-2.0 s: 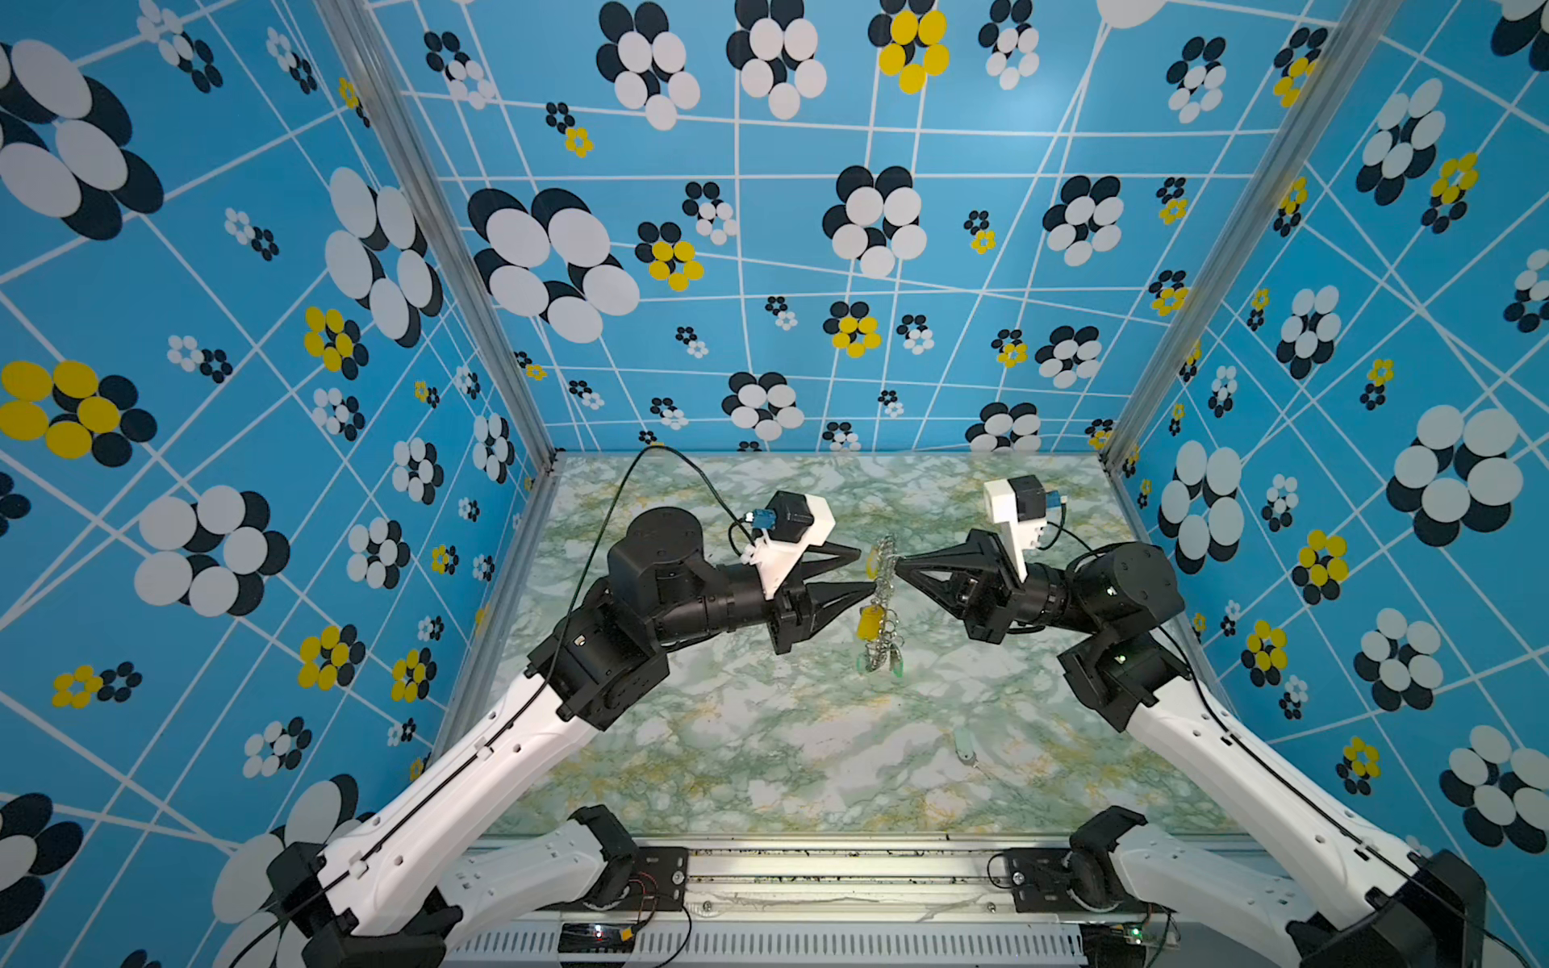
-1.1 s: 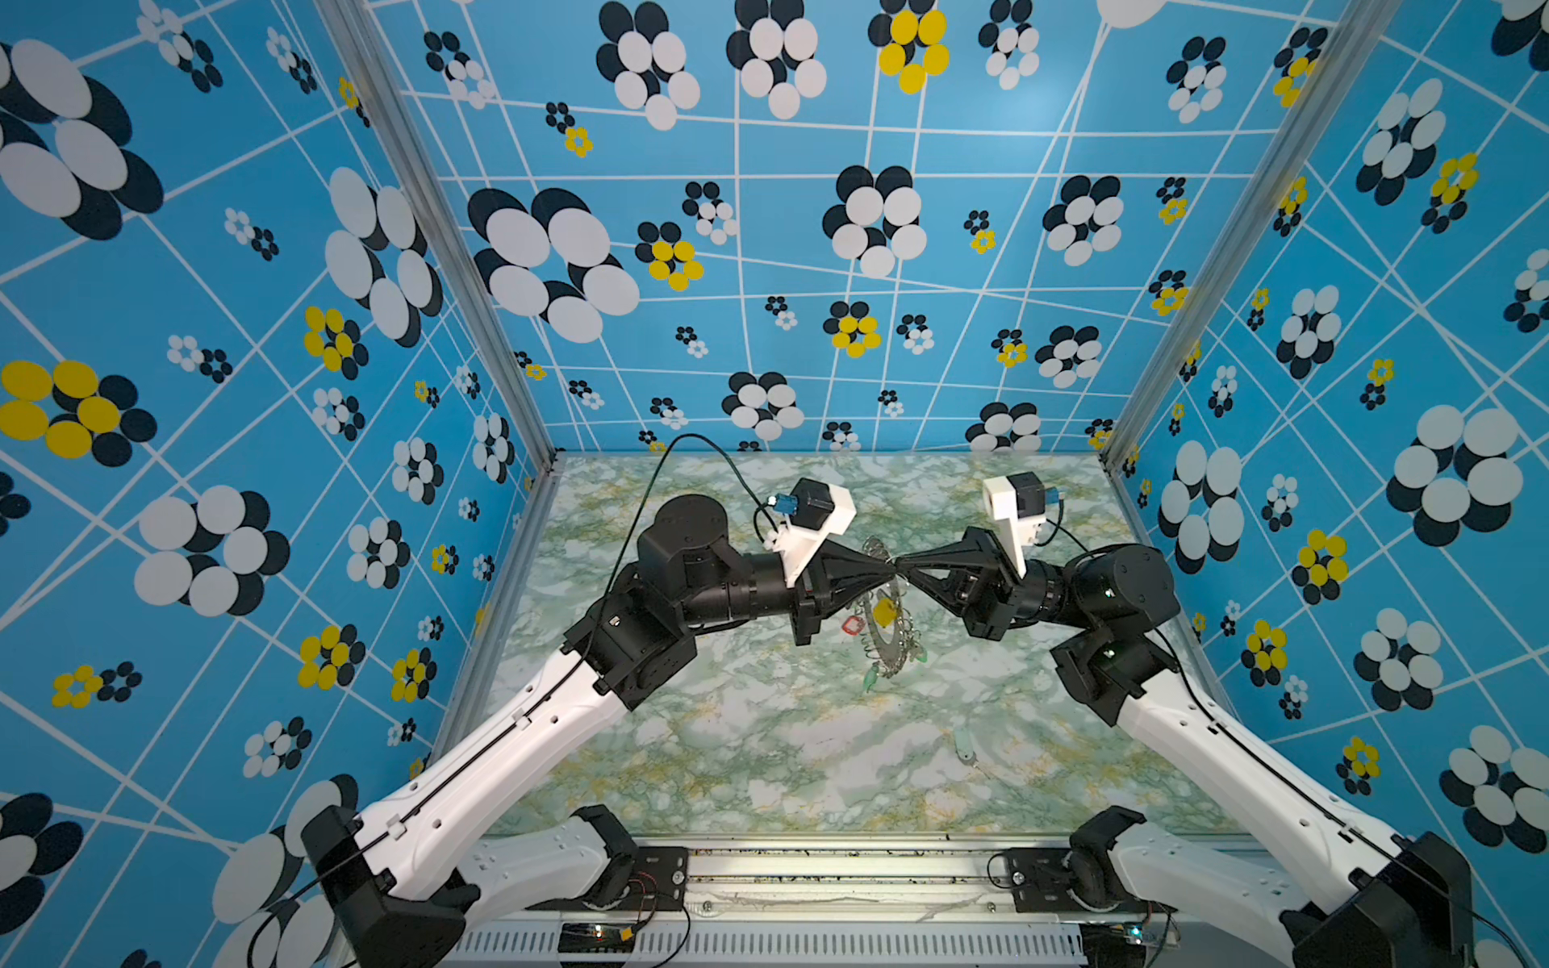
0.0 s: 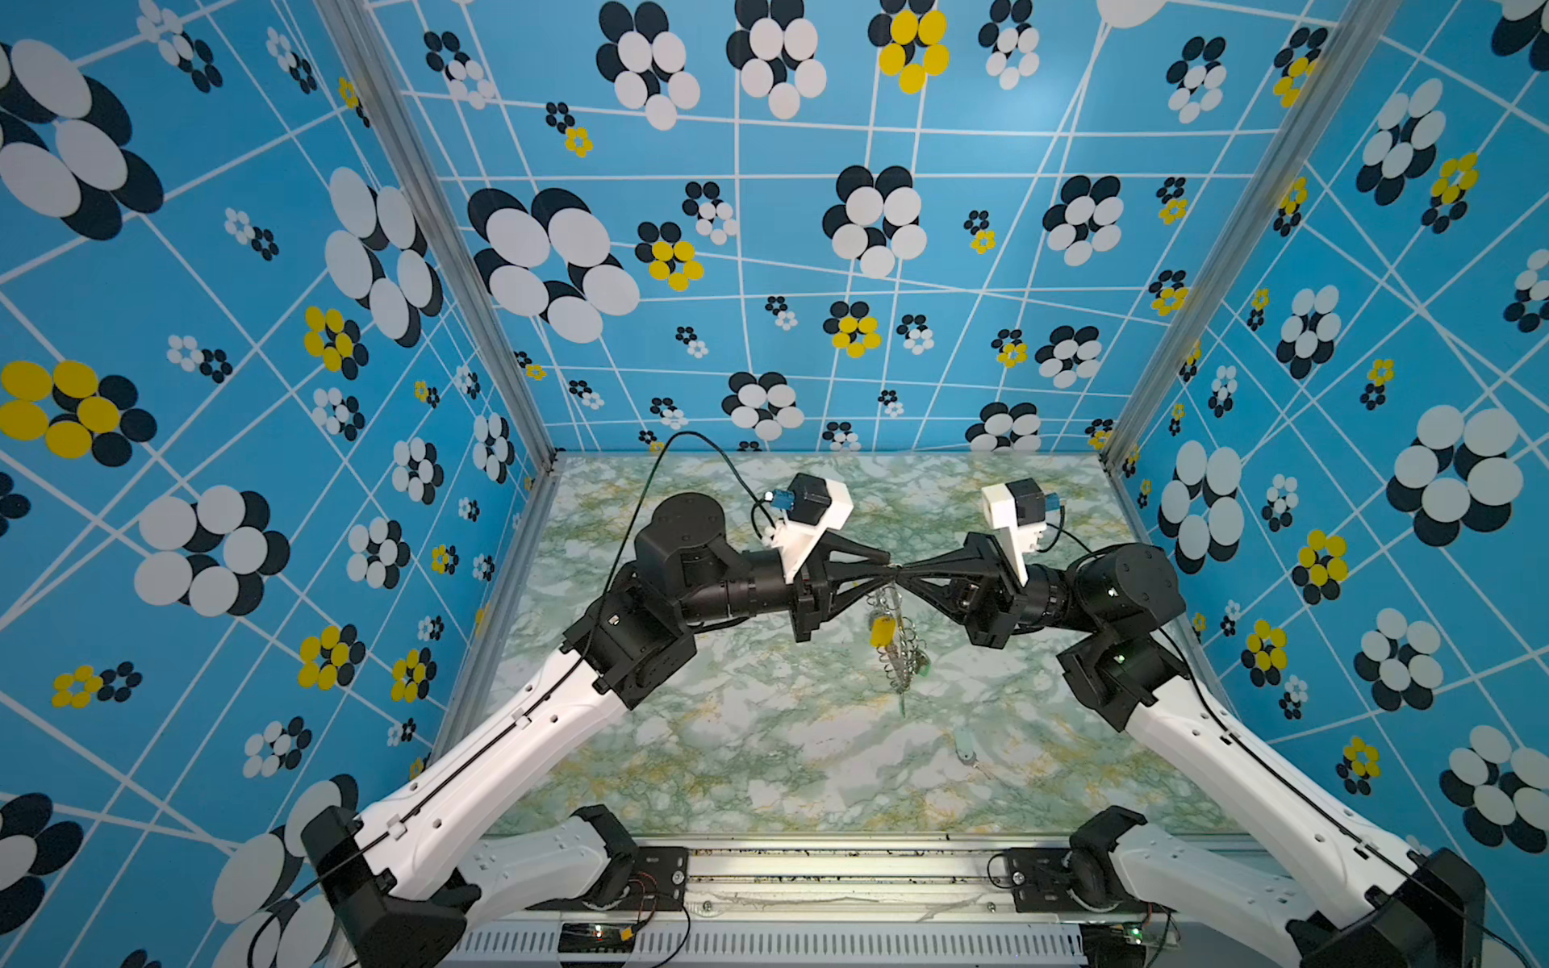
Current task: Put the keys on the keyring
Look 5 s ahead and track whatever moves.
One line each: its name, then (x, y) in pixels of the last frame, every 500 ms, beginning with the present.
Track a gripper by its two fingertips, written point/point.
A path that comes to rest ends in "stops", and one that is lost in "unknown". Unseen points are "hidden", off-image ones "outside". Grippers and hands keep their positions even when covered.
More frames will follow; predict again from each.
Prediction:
large metal keyring with tags: (893, 629) (895, 627) (893, 629) (890, 632) (885, 636) (867, 648) (856, 665) (841, 677) stops
robot's left gripper: (888, 558)/(895, 573) (889, 559)/(895, 576) (890, 560)/(896, 578) (893, 569)/(894, 570) (884, 578)/(885, 579) (871, 591)/(872, 592) (858, 613)/(858, 614) (845, 625)/(845, 626) (835, 631)/(835, 632) stops
robot's right gripper: (898, 575)/(898, 575) (898, 574)/(898, 574) (899, 572)/(899, 572) (899, 572)/(899, 572) (905, 596)/(903, 578) (906, 614)/(905, 589) (910, 632)/(918, 610) (935, 697)/(969, 696) (955, 737)/(989, 741) (939, 754)/(981, 759) (906, 748)/(945, 758)

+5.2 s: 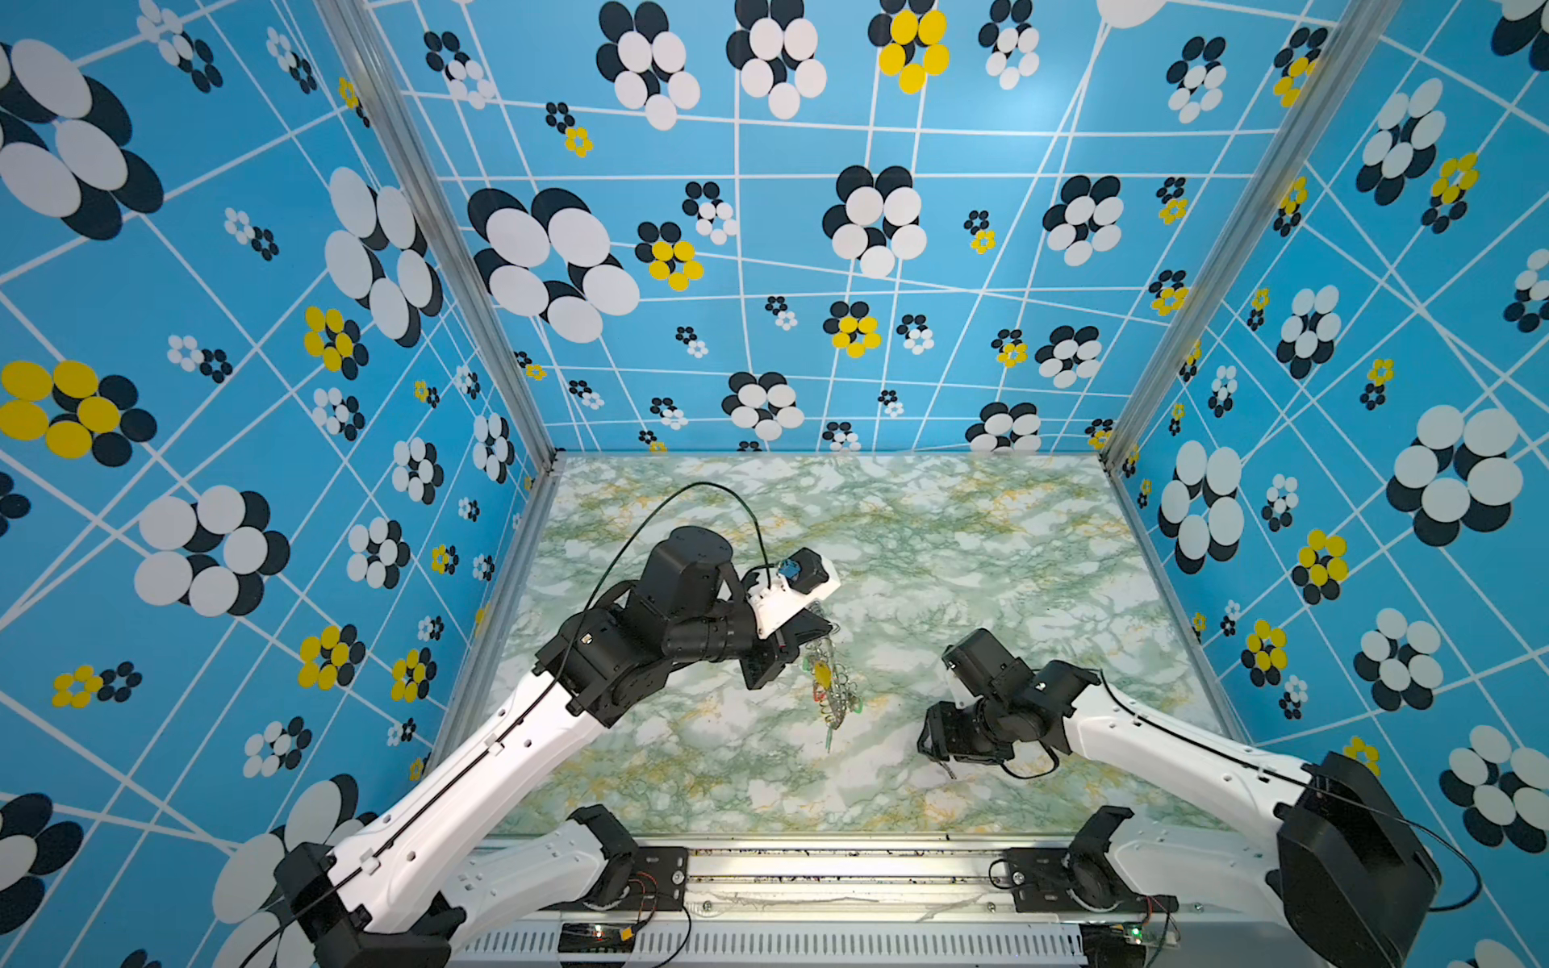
large metal keyring with tags: (828, 680) (828, 680) (826, 681) (824, 682) (823, 681) (823, 679) (826, 672) (840, 661) (853, 668) stops
small silver key: (946, 767) (934, 757) hidden hidden hidden hidden (886, 694) (893, 663) (903, 646) (892, 634) (887, 633)
robot's left gripper: (828, 627)/(829, 628) (827, 627)/(828, 628) (823, 630)/(824, 631) (821, 629)/(822, 630) (820, 627)/(821, 628) (820, 627)/(821, 628) (823, 617)/(824, 618) (851, 613)/(851, 614) (864, 623)/(864, 624) stops
robot's right gripper: (920, 748)/(950, 751) (933, 747)/(953, 740) (932, 752)/(946, 747) (928, 751)/(939, 747) (929, 750)/(934, 748) (922, 734)/(922, 734) (885, 681)/(885, 681) (897, 657)/(897, 657) (912, 638)/(912, 638) (898, 624)/(898, 624) (894, 627)/(894, 627)

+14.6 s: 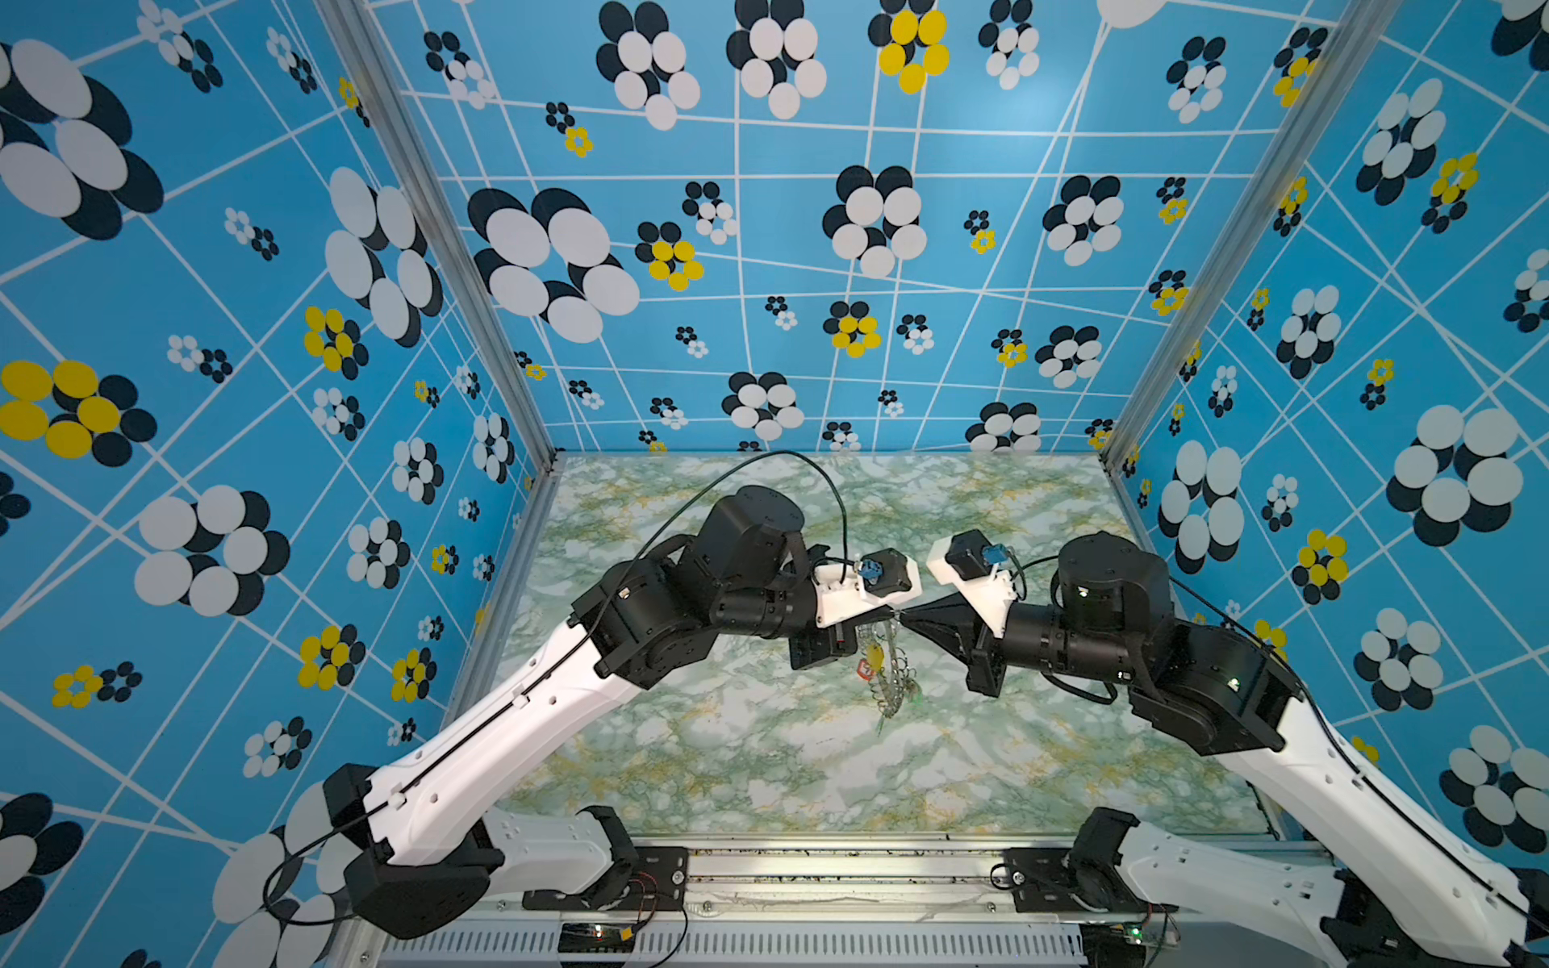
robot's right gripper: (903, 616)/(903, 616) (905, 616)/(905, 616) (894, 619)/(894, 619) (910, 629)/(931, 586) (908, 633)/(920, 592) (905, 611)/(908, 593) (899, 608)/(901, 599) (897, 610)/(898, 602) (897, 607)/(897, 607) (898, 614)/(898, 614) (897, 629)/(897, 629)

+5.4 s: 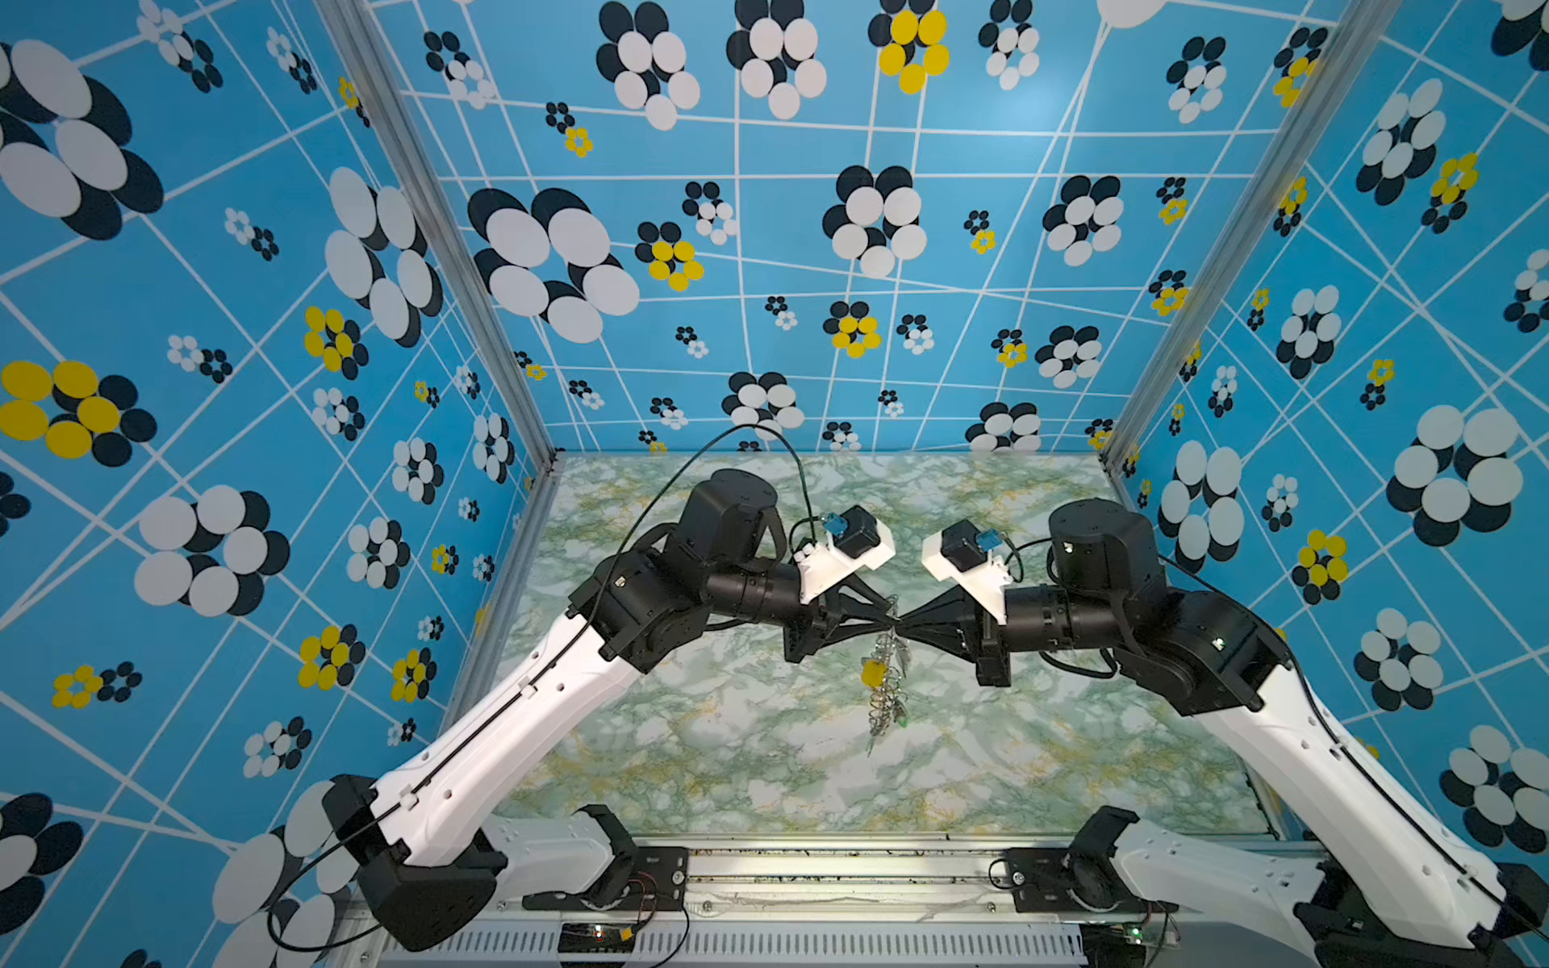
large metal keyring with tags: (886, 668) (889, 670) (891, 670) (888, 665) (890, 655) (885, 648) (890, 635) (910, 620) (889, 635) (905, 635) (915, 627)
small silver key: (895, 634) (899, 636) (900, 636) (898, 634) (898, 624) (902, 621) (914, 610) (934, 593) (913, 618) stops
robot's left gripper: (889, 609)/(892, 624) (896, 615)/(897, 622) (898, 620)/(898, 622) (892, 613)/(892, 615) (897, 598)/(898, 599) (897, 588)/(898, 589) (901, 582)/(901, 584) (903, 578)/(903, 579) stops
robot's right gripper: (897, 628)/(897, 628) (898, 627)/(898, 627) (899, 626)/(899, 626) (908, 632)/(912, 609) (906, 624)/(910, 602) (903, 605)/(903, 605) (892, 606)/(892, 605) (924, 620)/(928, 594) (926, 602)/(928, 583) (919, 590)/(920, 582) (915, 591)/(915, 590)

